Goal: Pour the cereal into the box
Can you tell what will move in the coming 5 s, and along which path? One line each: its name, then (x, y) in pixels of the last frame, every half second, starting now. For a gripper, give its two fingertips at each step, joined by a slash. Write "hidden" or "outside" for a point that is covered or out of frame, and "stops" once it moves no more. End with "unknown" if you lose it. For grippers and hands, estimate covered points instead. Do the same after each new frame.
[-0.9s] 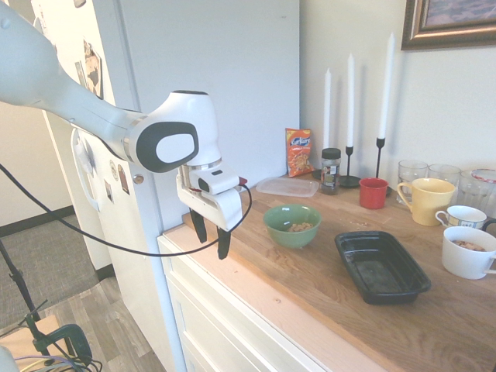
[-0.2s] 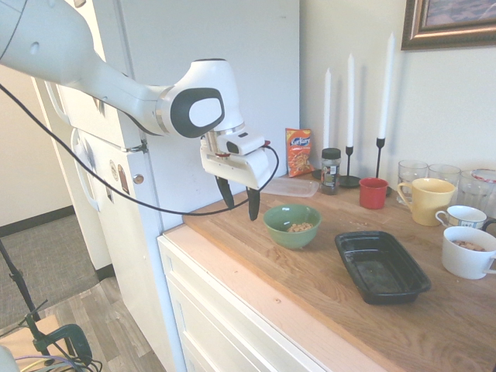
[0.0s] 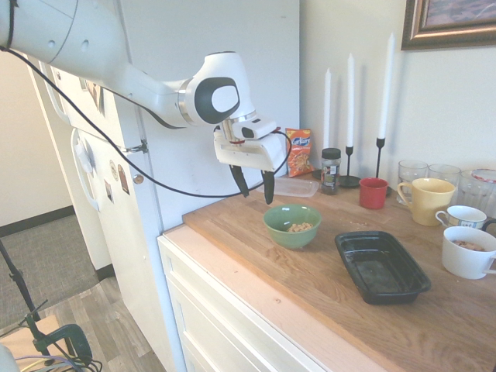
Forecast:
green bowl: (292, 226) (292, 226) (292, 226) (292, 226) (295, 227) (300, 228) (306, 218) (315, 200) (332, 202) (345, 207) (354, 213)
cereal pieces: (299, 230) (299, 230) (299, 230) (299, 230) (301, 231) (304, 233) (307, 224) (312, 208) (328, 209) (342, 216) (353, 222)
gripper: (269, 201)/(247, 195) (284, 201)/(262, 199) (293, 222)/(272, 224) (293, 228)/(272, 231) (289, 233)/(277, 234) (285, 236)/(281, 236) (283, 218)/(279, 218) (295, 197)/(291, 196) (316, 193)/(312, 191) (333, 197)/(330, 194) (340, 195)/(337, 191)

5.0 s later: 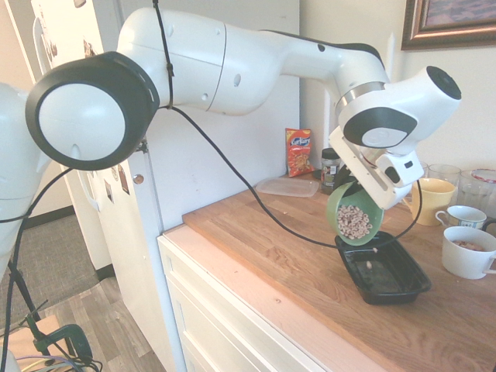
green bowl: (354, 213) (359, 210) (361, 208) (362, 204) (348, 198) (334, 192) (320, 186) (300, 198) (290, 211) (288, 219) (288, 220)
cereal pieces: (353, 222) (363, 231) (371, 261) (373, 267) stops
gripper: (340, 195)/(337, 191) (348, 190)/(345, 185) (351, 187)/(349, 182) (356, 182)/(354, 176) (355, 179)/(353, 174) (328, 167)/(324, 163) (301, 185)/(296, 184) (285, 199)/(282, 199) (278, 217)/(274, 218) (276, 224)/(273, 225) (275, 227)/(272, 228)

